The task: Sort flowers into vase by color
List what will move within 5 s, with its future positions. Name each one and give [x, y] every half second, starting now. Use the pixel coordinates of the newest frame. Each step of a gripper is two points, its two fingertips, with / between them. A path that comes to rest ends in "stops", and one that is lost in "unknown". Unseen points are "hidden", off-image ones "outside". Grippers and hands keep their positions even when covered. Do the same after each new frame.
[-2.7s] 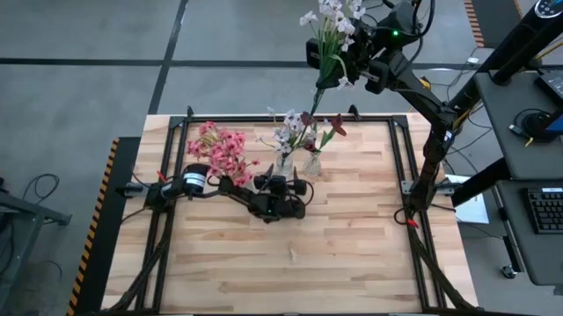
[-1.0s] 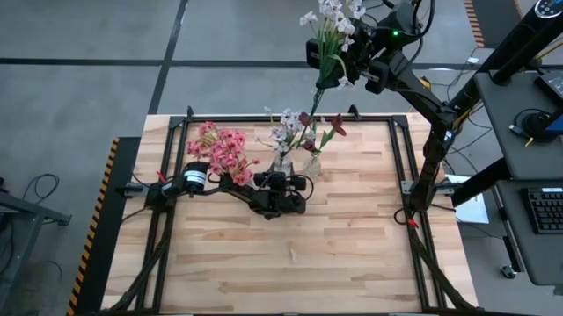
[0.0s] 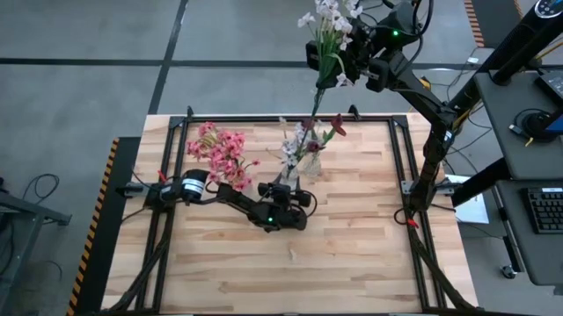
white flower bouquet with green leaves: [329, 46] [328, 47] [327, 47] [327, 47] [327, 47] [327, 47] [326, 48] [322, 53] [318, 57] stops
clear glass vase: [289, 178] [289, 188] [285, 189] [282, 188] [281, 189] [281, 192] [281, 194] [279, 197] [276, 198] [272, 199] [271, 205]
pale lavender-white flower bunch: [296, 147] [297, 154] [292, 153] [289, 151] [289, 152] [288, 154] [287, 158] [286, 161] [283, 162] [279, 164] [280, 172]
robot's left gripper: [284, 172]/[298, 175] [284, 181]/[298, 186] [280, 179]/[294, 183] [277, 179]/[291, 183] [277, 181]/[291, 185] [276, 185]/[290, 190] [275, 188]/[289, 193] [273, 191]/[287, 196] [271, 191]/[285, 196] [266, 193]/[280, 198] [265, 198]/[279, 204]
robot's right gripper: [321, 87]/[320, 87] [320, 87]/[320, 87] [320, 87]/[319, 87] [320, 88]/[319, 87] [320, 88]/[319, 87] [319, 88]/[319, 88] [319, 88]/[319, 88] [315, 96]/[314, 96] stops

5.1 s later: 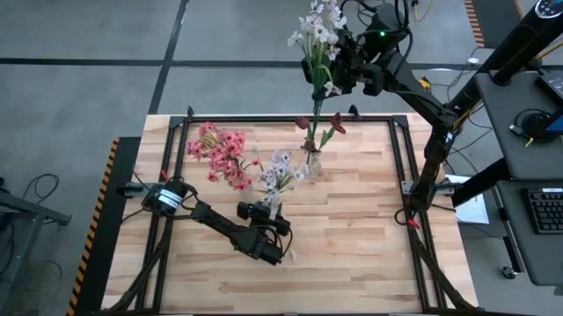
white flower bouquet with green leaves: [318, 57] [324, 67] [343, 85] [372, 119] [378, 167] [361, 207] [342, 222] [332, 222] [323, 217] [313, 209] [309, 204]
clear glass vase: [271, 206] [271, 221] [273, 228] [274, 228] [277, 226] [279, 225] [277, 222] stops
pale lavender-white flower bunch: [280, 174] [285, 191] [291, 200] [289, 197] [292, 196] [295, 195] [291, 191] [288, 188] stops
robot's left gripper: [265, 199]/[279, 205] [266, 211]/[279, 219] [271, 214]/[283, 224] [273, 214]/[286, 223] [275, 212]/[288, 221] [276, 212]/[289, 222] [275, 209]/[287, 218] stops
robot's right gripper: [317, 99]/[316, 99] [323, 105]/[323, 104] [337, 126]/[336, 126] [357, 159]/[357, 159] [371, 187]/[370, 186] [351, 235]/[350, 234] [318, 235]/[318, 235] [308, 223]/[308, 223] [297, 218]/[297, 217] [292, 210]/[292, 210] [289, 208]/[289, 208]

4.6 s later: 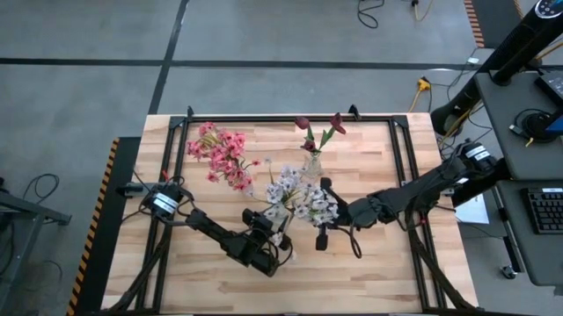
white flower bouquet with green leaves: [311, 207] [309, 204] [307, 200] [305, 197] [305, 195] [306, 193] [307, 193] [309, 187] [311, 183] stops
robot's right gripper: [291, 210]/[291, 209] [289, 210]/[289, 209] [289, 207]/[289, 207] [290, 205]/[290, 204] [288, 208]/[288, 207] [289, 202]/[290, 201] [290, 201]/[290, 201] [290, 202]/[291, 200] [290, 205]/[291, 198] [299, 204]/[301, 194] [305, 202]/[307, 189]

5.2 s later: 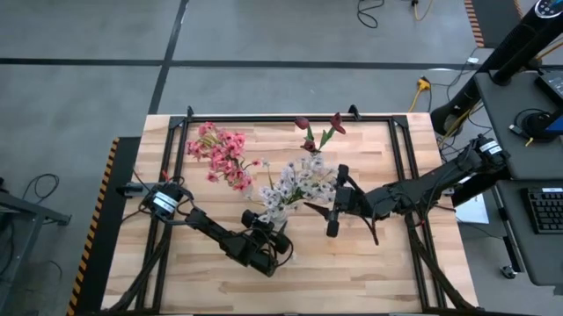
white flower bouquet with green leaves: [311, 182] [304, 180] [299, 182] [295, 185] [293, 189] [292, 191] [291, 192] [289, 194] [289, 194] [296, 192] [295, 189]
robot's right gripper: [304, 201]/[306, 187] [297, 197]/[300, 184] [291, 194]/[293, 187] [291, 194]/[291, 194] [288, 197]/[288, 197] [288, 199]/[288, 199] [288, 201]/[288, 200] [285, 204]/[285, 203] [286, 202]/[286, 202] [290, 203]/[292, 195] [295, 202]/[298, 188]

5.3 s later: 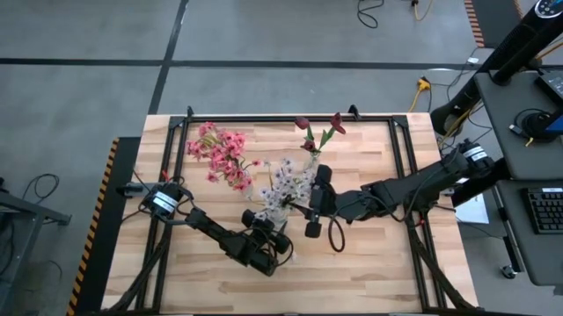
white flower bouquet with green leaves: [294, 187] [291, 190] [289, 189] [280, 195] [274, 199] stops
robot's right gripper: [288, 202]/[290, 189] [288, 195]/[288, 195] [286, 196]/[287, 195] [282, 199]/[282, 199] [279, 203]/[279, 202] [281, 204]/[281, 204] [281, 206]/[282, 200] [287, 208]/[289, 194] [293, 211]/[294, 197] [295, 209]/[297, 195] [303, 209]/[304, 194]

